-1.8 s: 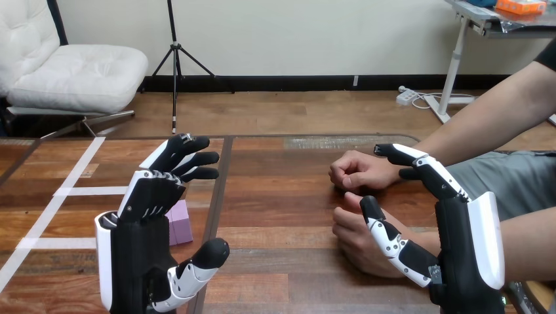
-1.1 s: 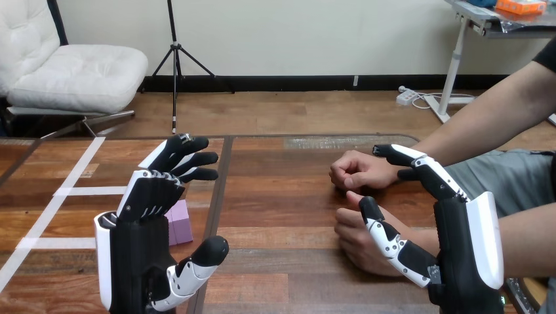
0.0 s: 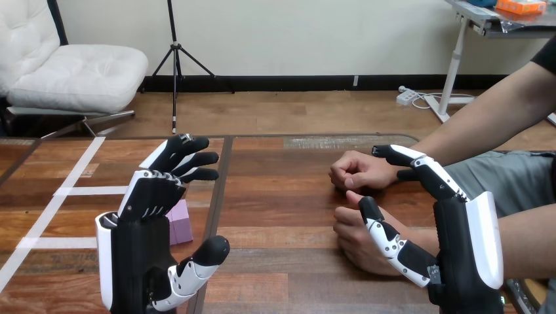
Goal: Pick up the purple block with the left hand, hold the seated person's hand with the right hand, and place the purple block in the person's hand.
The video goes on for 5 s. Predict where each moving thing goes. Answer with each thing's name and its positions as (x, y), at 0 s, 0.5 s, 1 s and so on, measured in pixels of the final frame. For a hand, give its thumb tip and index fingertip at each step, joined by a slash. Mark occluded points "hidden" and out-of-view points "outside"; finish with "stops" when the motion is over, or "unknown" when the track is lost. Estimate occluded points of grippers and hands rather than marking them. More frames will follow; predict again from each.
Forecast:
left robot hand: (223, 241)/(208, 141) (228, 239)/(202, 138) (223, 235)/(185, 126) (219, 231)/(168, 114) (215, 221)/(160, 101) (208, 220)/(163, 111) (203, 227)/(169, 128) (205, 230)/(181, 136) (207, 228)/(189, 136) (209, 229)/(192, 141) (212, 229)/(194, 146)

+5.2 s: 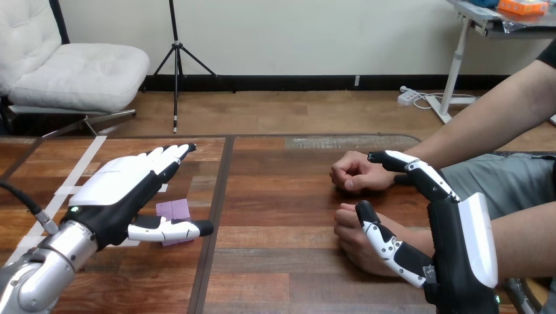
left robot hand: (213, 227)/(195, 147) (215, 228)/(198, 150) (214, 232)/(196, 157) (212, 237)/(194, 163) (215, 238)/(196, 165) (218, 238)/(198, 168) (216, 242)/(195, 171) (217, 241)/(194, 170) (222, 235)/(197, 166) (221, 235)/(197, 167) (222, 239)/(197, 172)

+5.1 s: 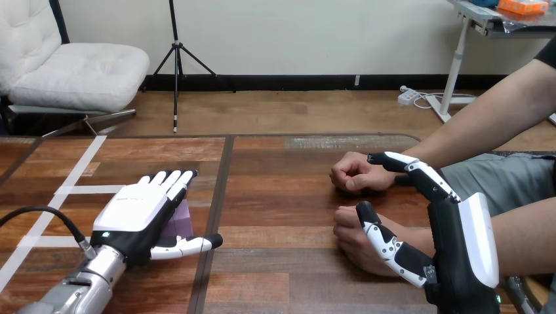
left robot hand: (222, 239)/(197, 173) (221, 240)/(196, 174) (218, 245)/(194, 178) (215, 248)/(193, 180) (215, 249)/(193, 182) (215, 249)/(193, 183) (213, 247)/(191, 184) (210, 243)/(189, 185) (201, 238)/(186, 191) (194, 234)/(182, 195) (191, 232)/(177, 194)

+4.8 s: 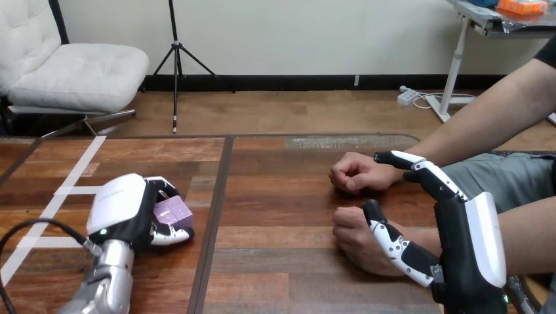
purple block: (173, 216) (173, 215) (177, 215) (182, 214) (186, 213) (191, 210) (204, 209) (213, 209) (215, 209) (216, 209) (223, 208)
left robot hand: (191, 232)/(177, 194) (192, 231)/(177, 193) (197, 230)/(182, 193) (203, 229)/(186, 193) (209, 221)/(187, 191) (217, 210)/(185, 188) (230, 207)/(197, 187) (240, 206)/(207, 187) (242, 206)/(209, 188) (243, 206)/(211, 188) (248, 206)/(216, 186)
right robot hand: (369, 202)/(374, 157) (371, 202)/(377, 158) (371, 203)/(376, 159) (370, 204)/(376, 161) (370, 205)/(376, 161) (370, 205)/(377, 161) (370, 205)/(377, 160) (370, 206)/(378, 161) (371, 211)/(379, 162) (372, 215)/(380, 163) (374, 224)/(387, 162)

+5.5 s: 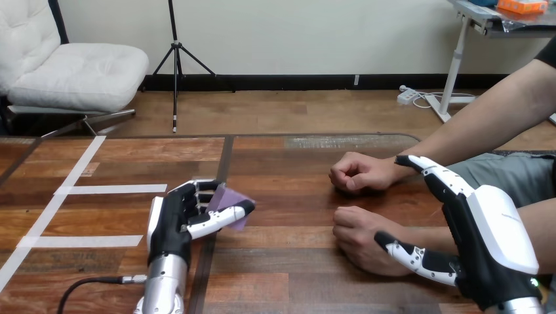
purple block: (230, 207) (232, 203) (233, 199) (235, 195) (237, 195) stops
left robot hand: (254, 205)/(222, 184) (255, 201)/(224, 180) (257, 197)/(225, 176) (259, 193)/(227, 172) (261, 193)/(229, 172) (264, 193)/(232, 171) stops
right robot hand: (377, 234)/(395, 160) (385, 246)/(398, 168) (393, 257)/(402, 176) (401, 269)/(405, 184) (411, 276)/(406, 198) (421, 283)/(408, 211) (431, 288)/(412, 220) (436, 291)/(414, 226) (437, 289)/(416, 227) (436, 285)/(417, 225) (434, 281)/(418, 222)

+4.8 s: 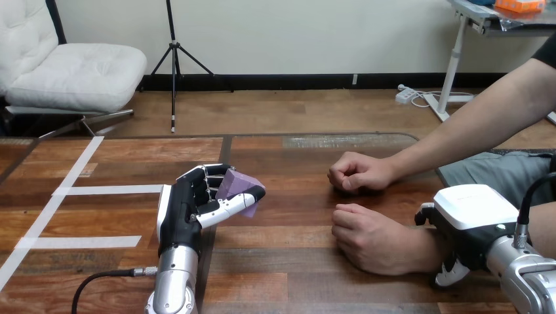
right robot hand: (434, 283)/(418, 223) (434, 278)/(418, 220) (434, 274)/(419, 217) (432, 271)/(420, 220) (430, 270)/(419, 221) (429, 269)/(418, 222) stops

